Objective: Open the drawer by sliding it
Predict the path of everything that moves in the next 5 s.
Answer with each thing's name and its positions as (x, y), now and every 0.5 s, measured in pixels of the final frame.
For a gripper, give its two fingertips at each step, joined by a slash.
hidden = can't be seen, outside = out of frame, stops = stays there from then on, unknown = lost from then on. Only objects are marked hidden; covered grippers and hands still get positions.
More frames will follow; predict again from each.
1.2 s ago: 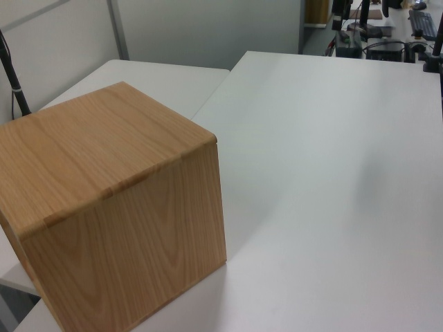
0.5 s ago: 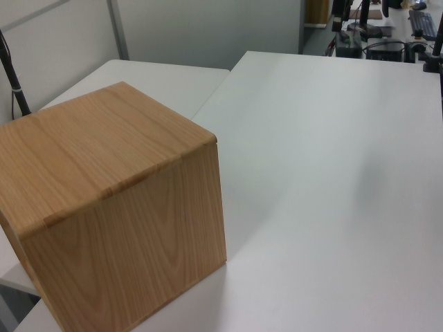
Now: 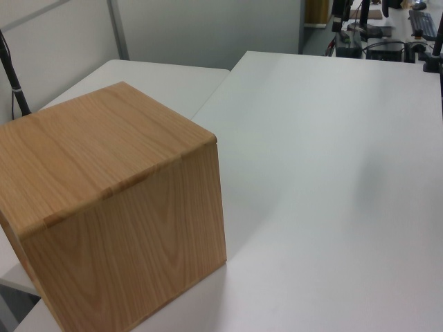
wooden drawer: hidden hidden hidden hidden hidden hidden hidden hidden hidden (146, 154) (162, 146)
gripper: (344, 21)/(337, 32) (338, 29)/(341, 40) (309, 50)/(299, 58) (262, 96)/(245, 100) (215, 109)/(191, 105) (195, 111)/(173, 102) (188, 127)/(172, 121) (182, 134)/(169, 129) (176, 138)/(173, 138) (183, 134)/(180, 133) (196, 126)/(194, 126)

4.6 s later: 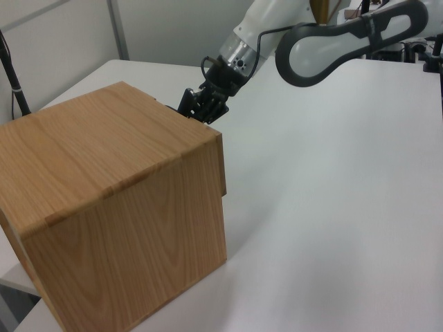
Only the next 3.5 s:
wooden drawer: (146, 154) (163, 145) (185, 134) (202, 125) (219, 115) (226, 109) stops
gripper: (184, 133)/(182, 132) (199, 125)/(196, 124) (221, 114)/(219, 114) (238, 105)/(237, 105) (255, 94)/(253, 94) (261, 88)/(259, 88) (277, 70)/(270, 75) (324, 27)/(312, 31)

